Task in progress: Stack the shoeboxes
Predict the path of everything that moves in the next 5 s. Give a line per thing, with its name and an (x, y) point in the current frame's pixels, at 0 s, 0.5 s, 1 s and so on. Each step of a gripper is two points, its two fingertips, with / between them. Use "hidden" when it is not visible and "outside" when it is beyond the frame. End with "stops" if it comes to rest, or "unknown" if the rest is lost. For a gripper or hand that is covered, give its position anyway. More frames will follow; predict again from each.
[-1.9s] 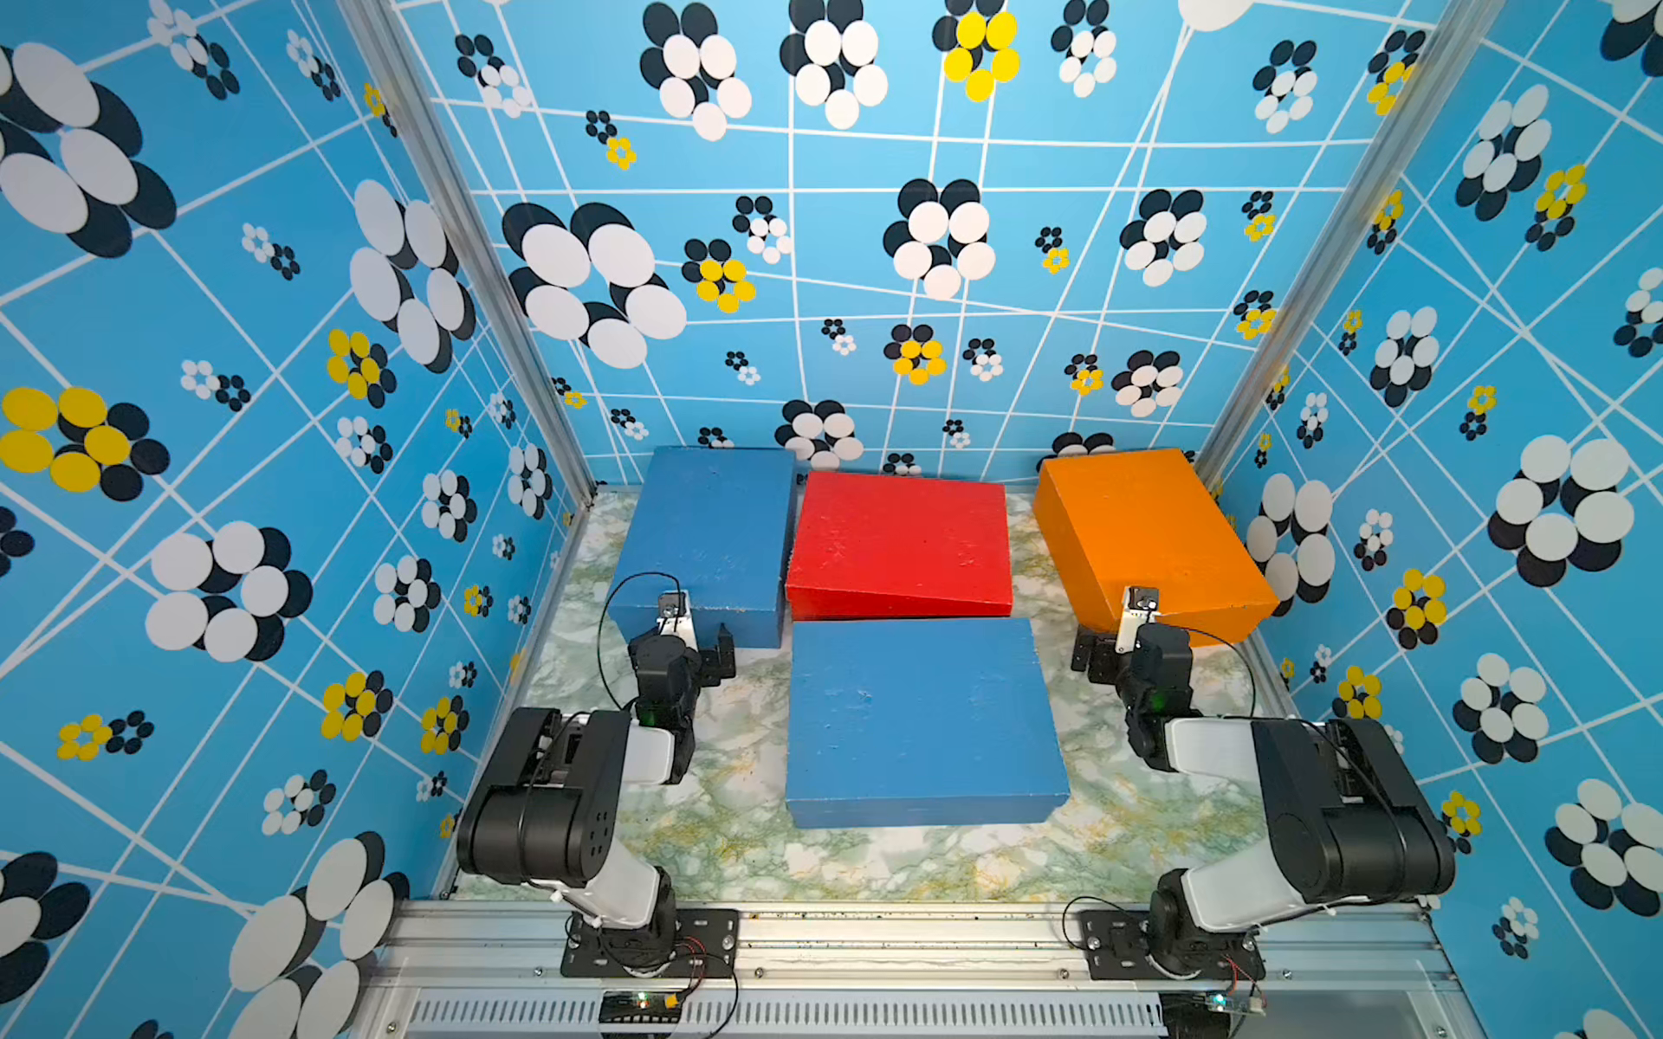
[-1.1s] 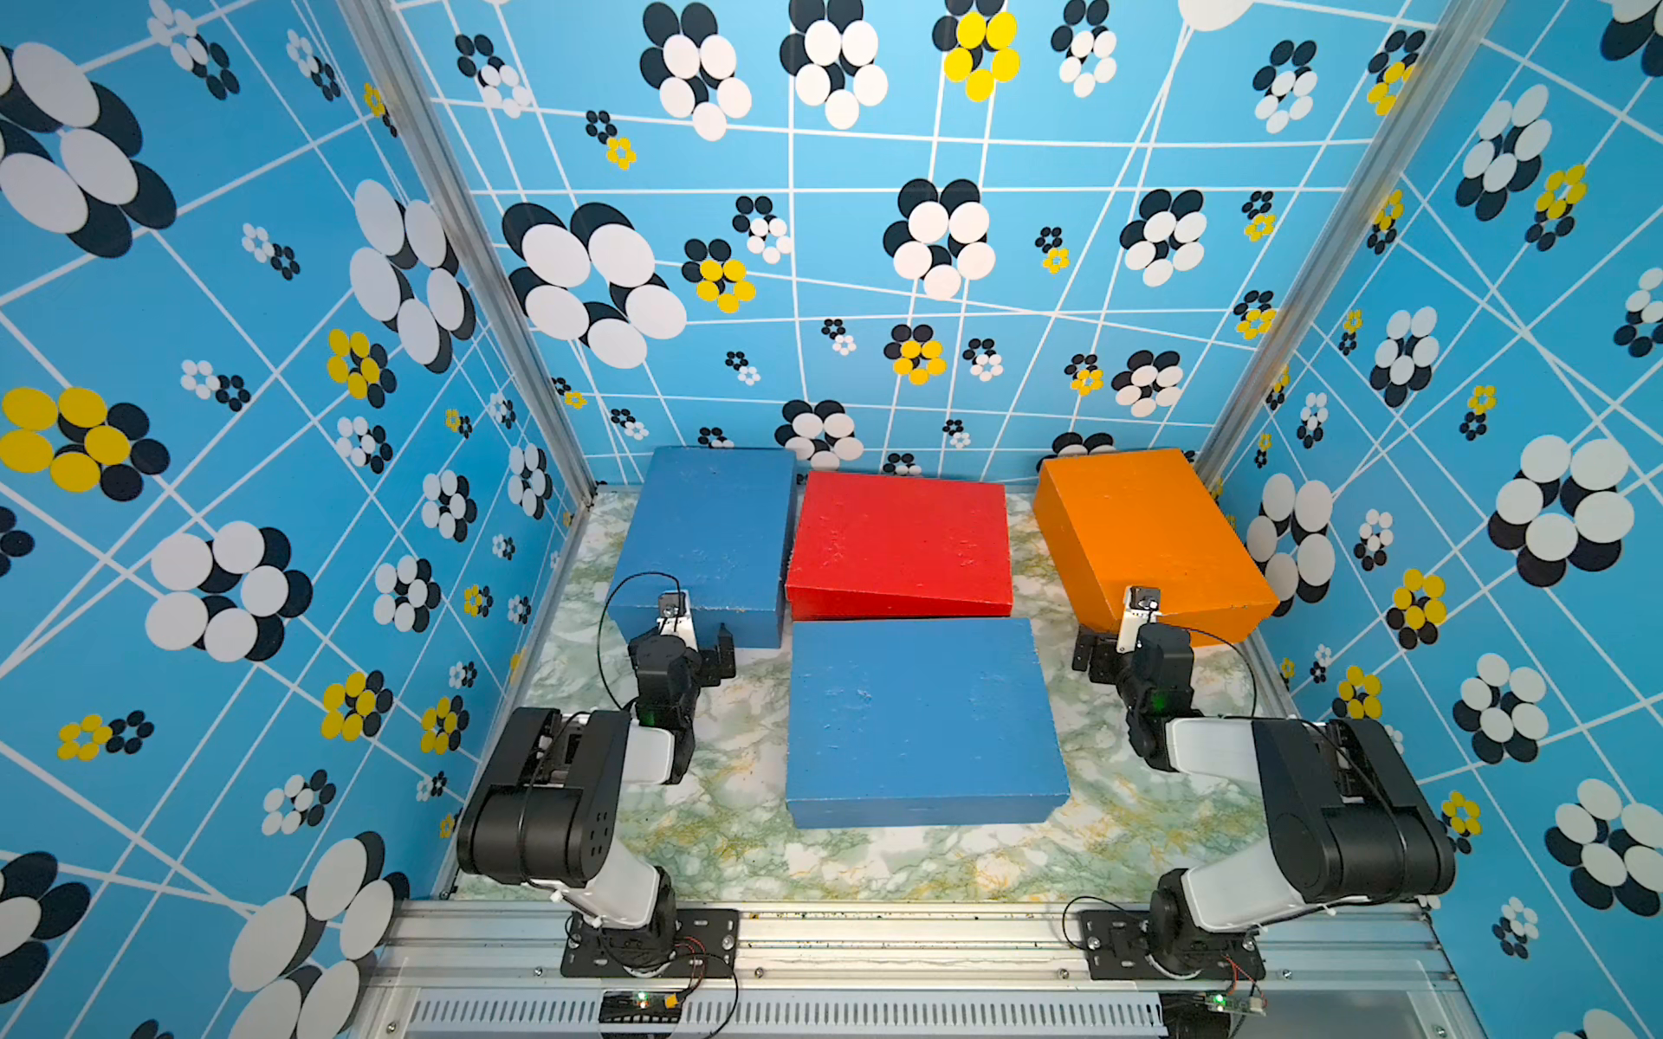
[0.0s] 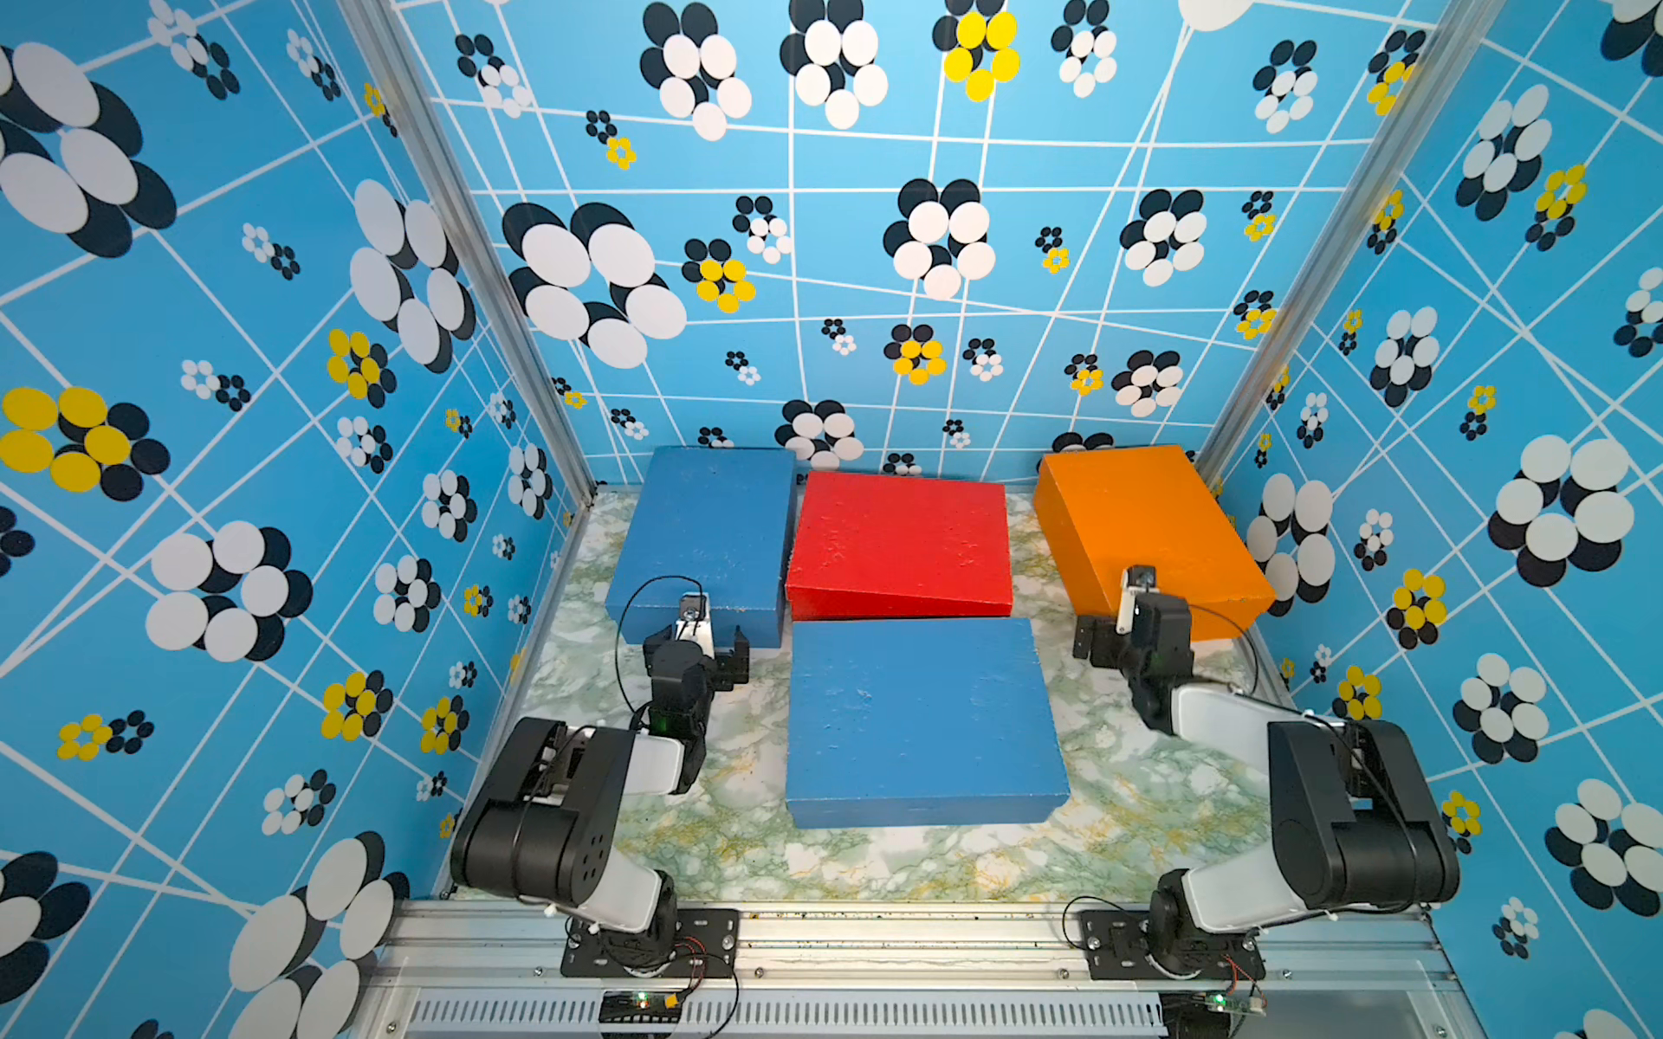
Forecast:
blue shoebox: (922, 722) (922, 722) (922, 722) (922, 722) (922, 722) (922, 722) (925, 722) (930, 732) (930, 707) (930, 676) (930, 637)
robot's left gripper: (674, 627)/(738, 629) (635, 581)/(715, 574) (695, 610)/(767, 604) (737, 680)/(800, 670) (759, 683)/(820, 674) (782, 691)/(841, 680) (802, 692)/(857, 680) (804, 705)/(861, 697) (802, 677)/(860, 668) (800, 655)/(859, 646) (801, 605)/(861, 595)
robot's right gripper: (1083, 617)/(1146, 623) (1083, 565)/(1154, 569) (1112, 629)/(1187, 652) (1049, 676)/(1118, 686) (1030, 701)/(1096, 707) (1005, 709)/(1067, 711) (995, 710)/(1052, 710) (996, 720)/(1054, 719) (1002, 705)/(1060, 704) (1001, 681)/(1061, 680) (998, 630)/(1061, 626)

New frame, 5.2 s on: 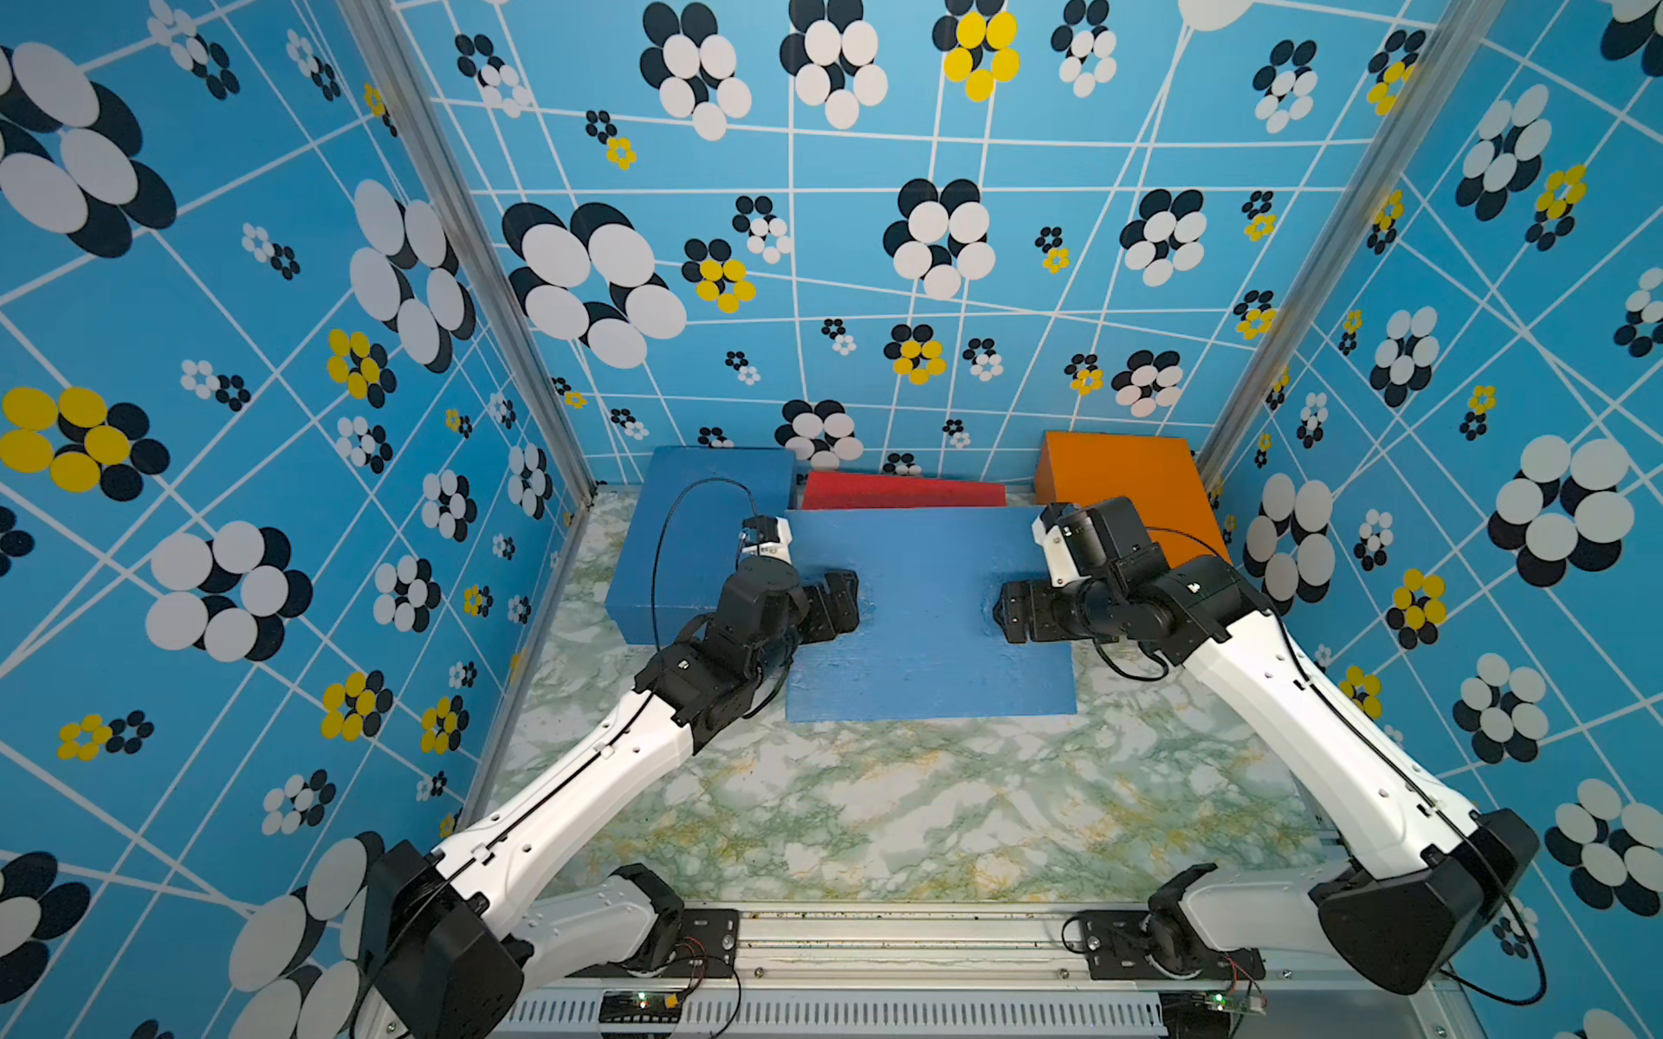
blue shoebox: (930, 616) (922, 569) (919, 543) (916, 520) (912, 509) stops
robot's left gripper: (798, 590)/(858, 578) (792, 544)/(852, 530) (788, 515)/(846, 498) (797, 488)/(854, 472) (802, 469)/(855, 452) (810, 460)/(859, 443) (808, 464)/(862, 446) (803, 469)/(857, 450) (798, 474)/(851, 455) (796, 475)/(848, 455) (800, 460)/(851, 440)
robot's right gripper: (994, 613)/(1058, 609) (988, 574)/(1053, 568) (980, 541)/(1046, 536) (982, 518)/(1045, 516) (975, 506)/(1035, 508) (975, 488)/(1030, 496) (971, 481)/(1027, 491) (968, 472)/(1021, 483) stops

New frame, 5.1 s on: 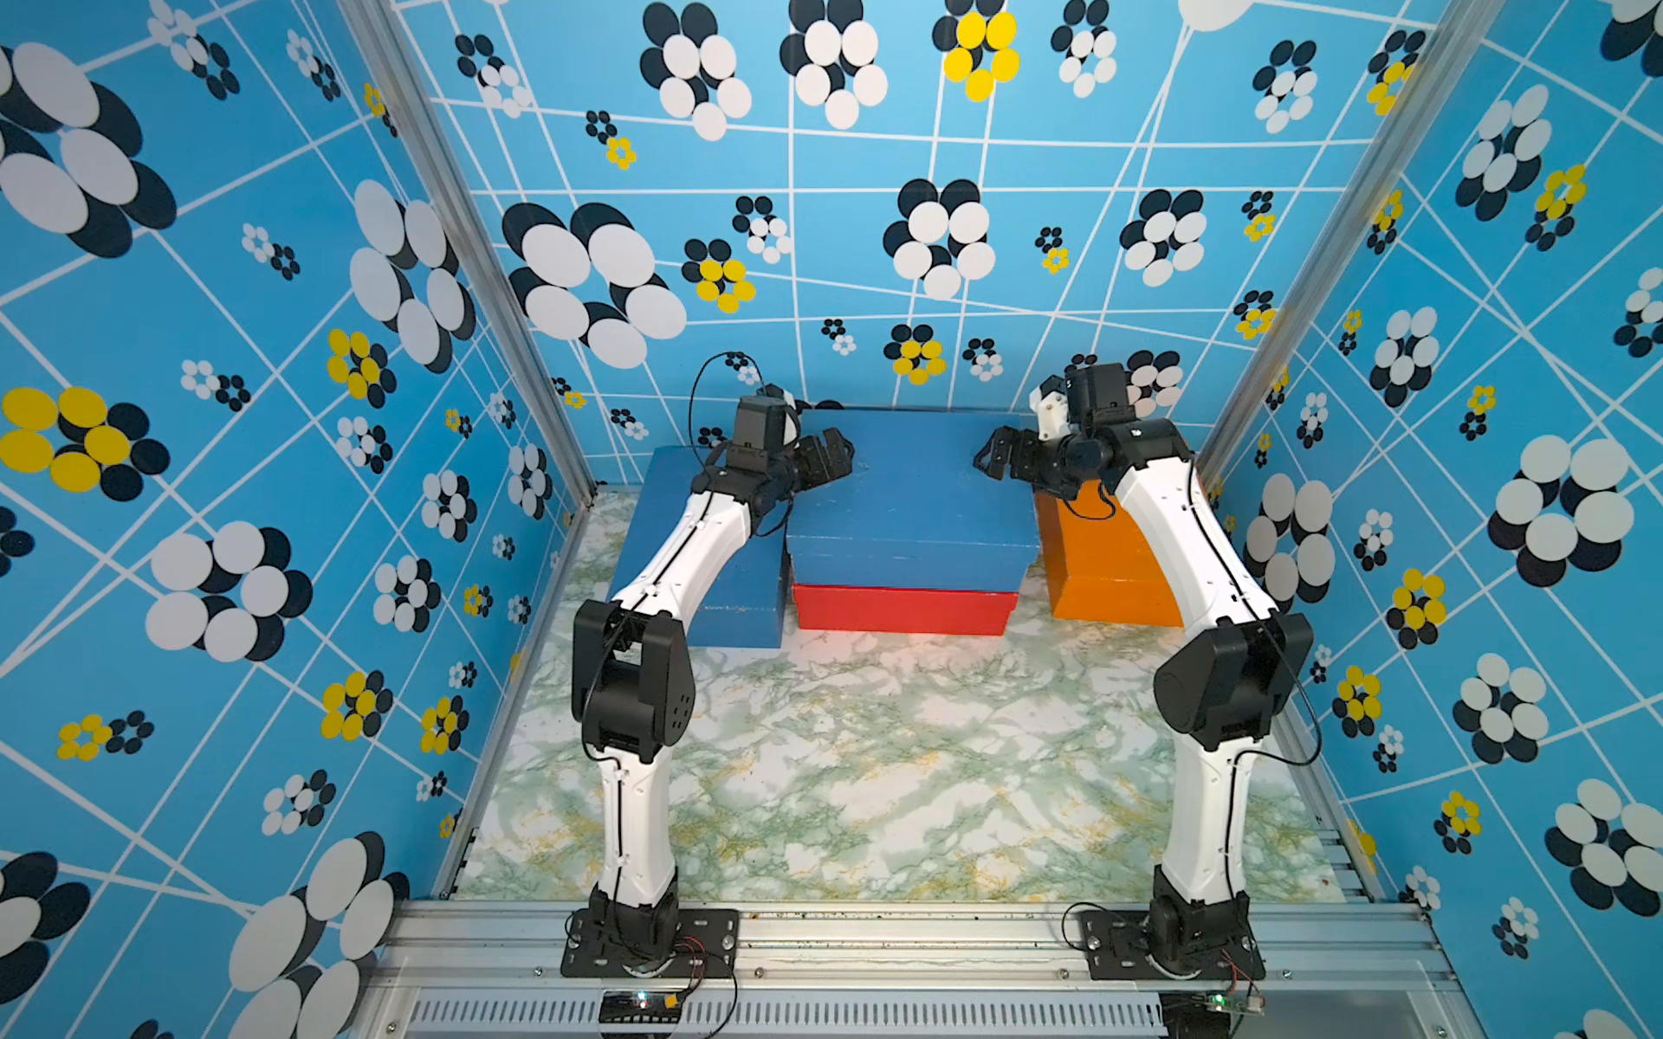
blue shoebox: (707, 545) (707, 545) (707, 545) (707, 545) (707, 545) (706, 547) (698, 566) (684, 608) (688, 650) (702, 673) (702, 673)
robot's left gripper: (802, 466)/(853, 447) (801, 472)/(852, 453) (800, 472)/(851, 453) (777, 472)/(826, 451) (697, 479)/(743, 447) (693, 549)/(738, 513) (681, 587)/(727, 547) (667, 638)/(713, 593) (672, 694)/(722, 648) (683, 680)/(741, 638) (613, 712)/(659, 653)
robot's right gripper: (977, 460)/(1028, 476) (976, 458)/(1027, 474) (982, 462)/(1034, 478) (984, 462)/(1036, 479) (1007, 443)/(1064, 459) (1043, 444)/(1105, 463) (1039, 465)/(1102, 485) (1041, 470)/(1105, 487) (1029, 508)/(1096, 520) (1004, 552)/(1072, 558) (981, 627)/(1049, 620)

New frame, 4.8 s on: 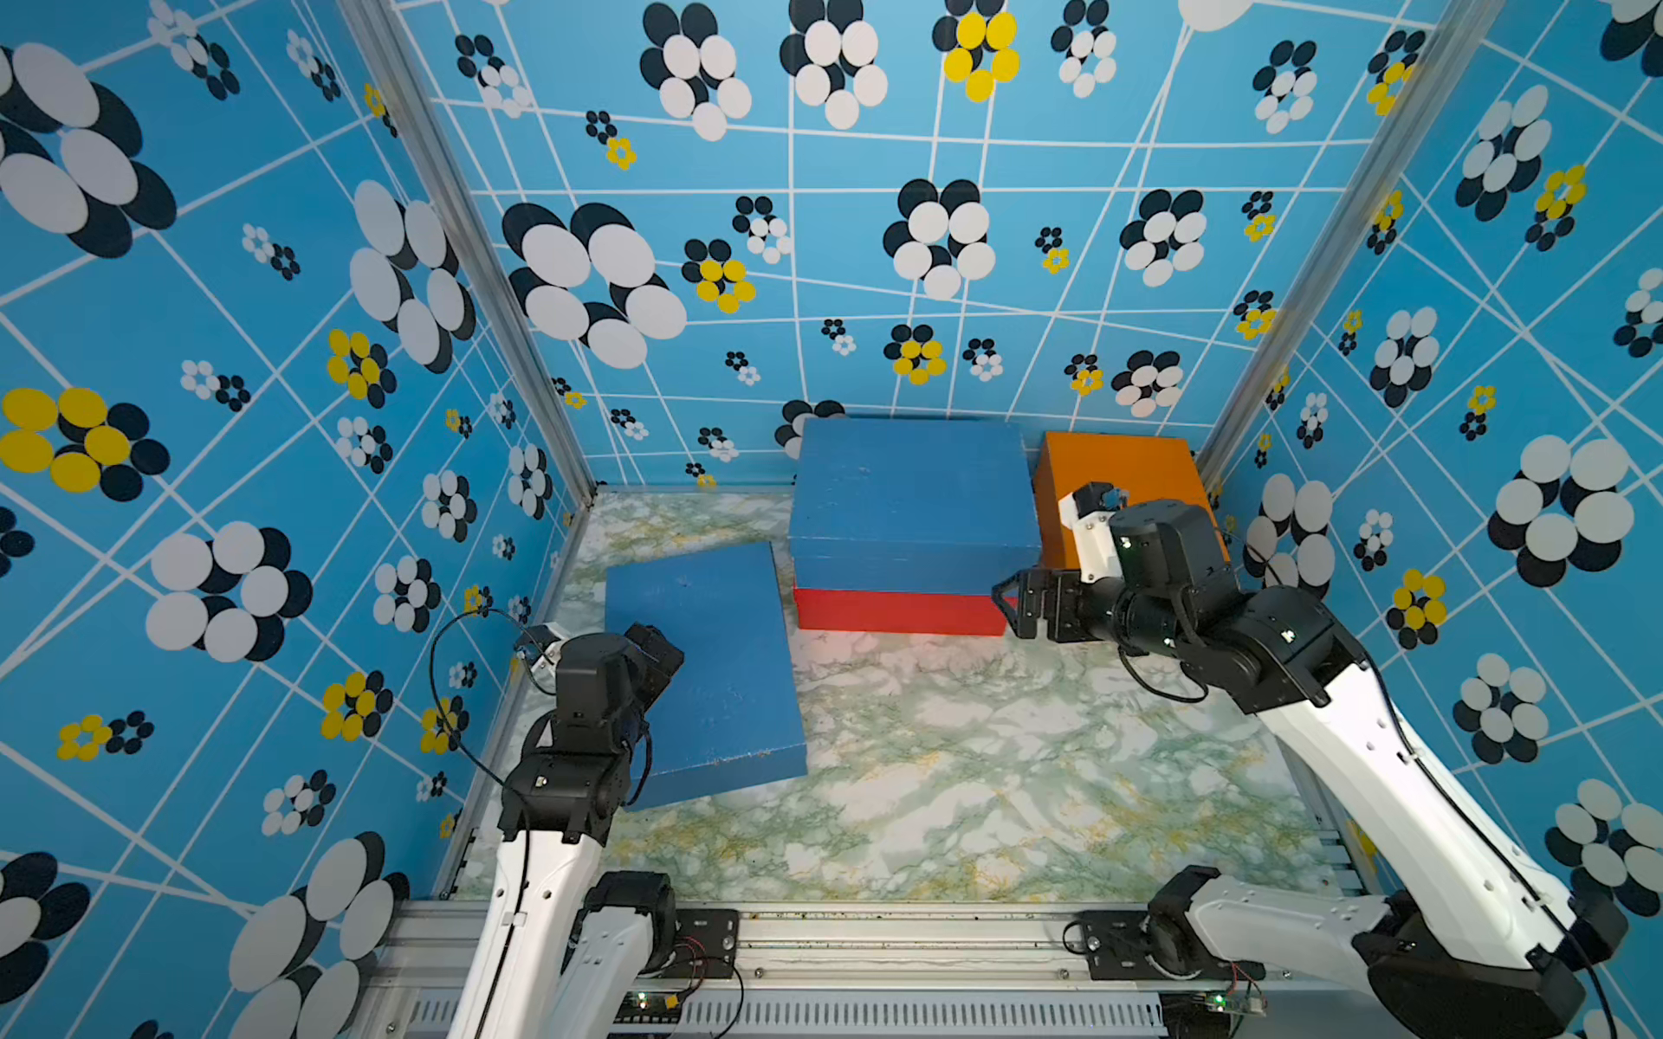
blue shoebox: (702, 673) (702, 673) (712, 681) (715, 683) (715, 683) (718, 686) (725, 694) (733, 701) (754, 718) (777, 729) (803, 739)
robot's left gripper: (608, 689)/(655, 631) (616, 732)/(659, 673) (648, 751)/(695, 697) (647, 683)/(707, 637) (635, 503)/(691, 469) (639, 518)/(694, 490) (643, 564)/(697, 538) (619, 618)/(673, 585) (612, 646)/(669, 609) (643, 663)/(702, 629) (662, 683)/(720, 650)
robot's right gripper: (996, 592)/(1064, 591) (980, 640)/(1049, 633) (975, 632)/(1045, 625) (957, 643)/(1025, 633) (962, 649)/(1030, 638) (968, 669)/(1037, 657) (964, 671)/(1032, 658) (964, 674)/(1031, 661) (963, 673)/(1029, 660) (977, 681)/(1044, 667) (975, 728)/(1039, 718)

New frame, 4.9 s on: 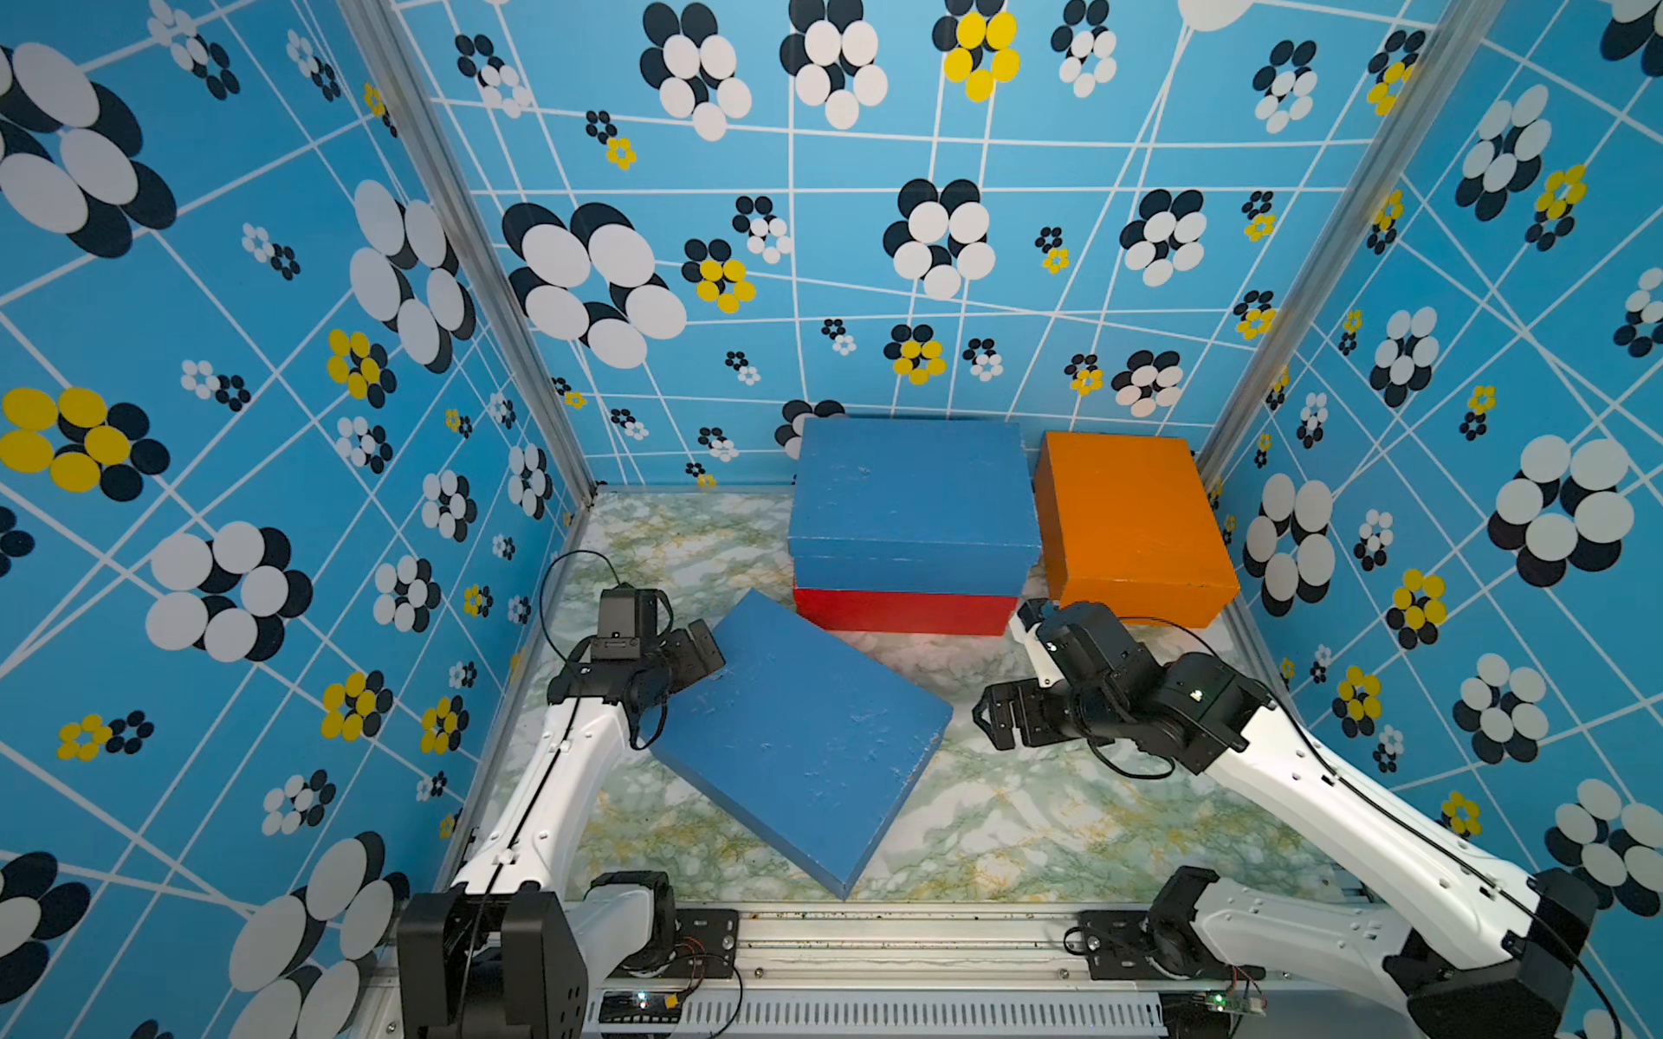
blue shoebox: (798, 738) (824, 743) (842, 748) (865, 747) (888, 739) (908, 735) stops
robot's left gripper: (655, 679)/(714, 645) (680, 691)/(739, 659) (700, 709)/(757, 678) (736, 728)/(793, 702) (761, 735)/(819, 711) (781, 738)/(839, 718) (770, 722)/(826, 698) (768, 705)/(820, 680) (781, 693)/(830, 670) (782, 700)/(831, 677) (788, 708)/(836, 686)
robot's right gripper: (977, 715)/(1042, 704) (953, 752)/(1015, 744) (937, 751)/(997, 744) (940, 749)/(1003, 741) (961, 731)/(1027, 722) (972, 716)/(1037, 708) (1003, 692)/(1071, 689) (1018, 725)/(1083, 729) (1002, 724)/(1061, 730) (998, 726)/(1056, 732) (988, 732)/(1045, 739)

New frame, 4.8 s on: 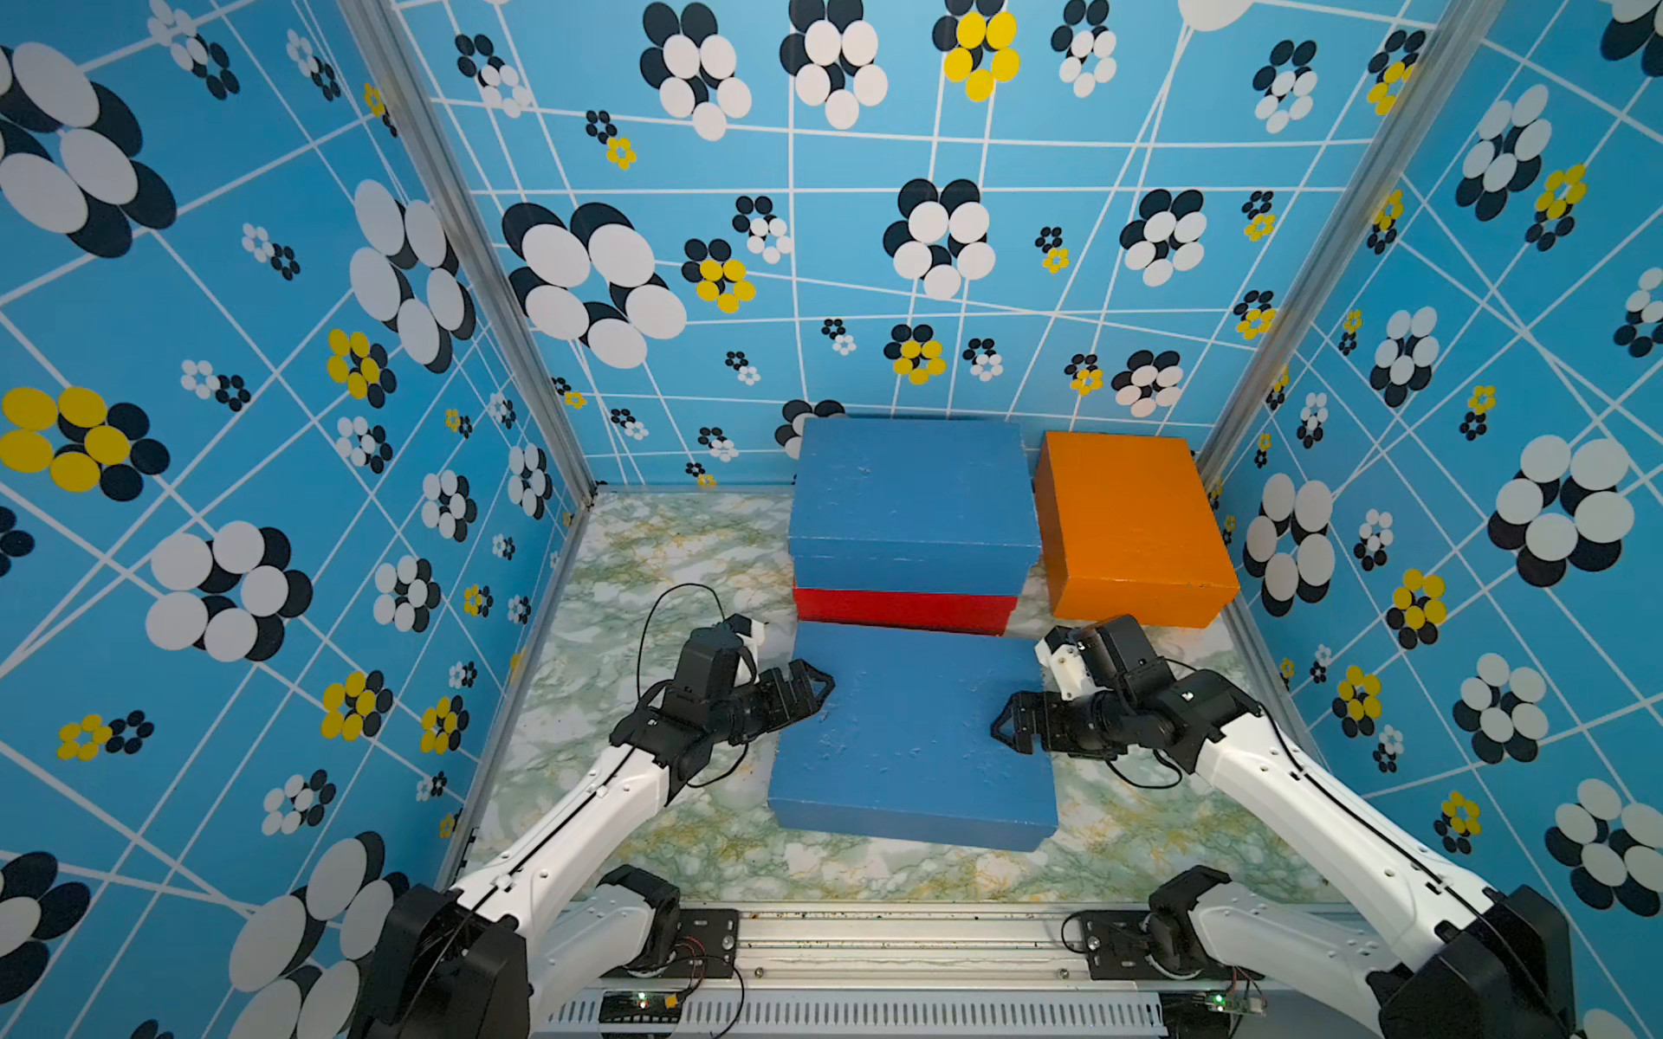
blue shoebox: (915, 735) (915, 735) (920, 735) (924, 721) (929, 707) (929, 683) (931, 643) (935, 599) (937, 551) (933, 508) (931, 469)
robot's left gripper: (783, 705)/(832, 682) (795, 708)/(843, 687) (800, 707)/(846, 686) (804, 700)/(847, 682) (804, 681)/(845, 669) (796, 664)/(839, 656) (792, 624)/(838, 618) (794, 581)/(846, 573) (800, 544)/(856, 532) (799, 500)/(854, 484) (798, 449)/(853, 430)
robot's right gripper: (994, 731)/(1051, 737) (985, 735)/(1041, 743) (985, 736)/(1041, 745) (994, 721)/(1052, 729) (1000, 719)/(1059, 726) (1003, 702)/(1065, 704) (1012, 665)/(1076, 663) (1014, 613)/(1082, 609) (1014, 563)/(1084, 560) (1010, 512)/(1079, 516) (1004, 473)/(1069, 485)

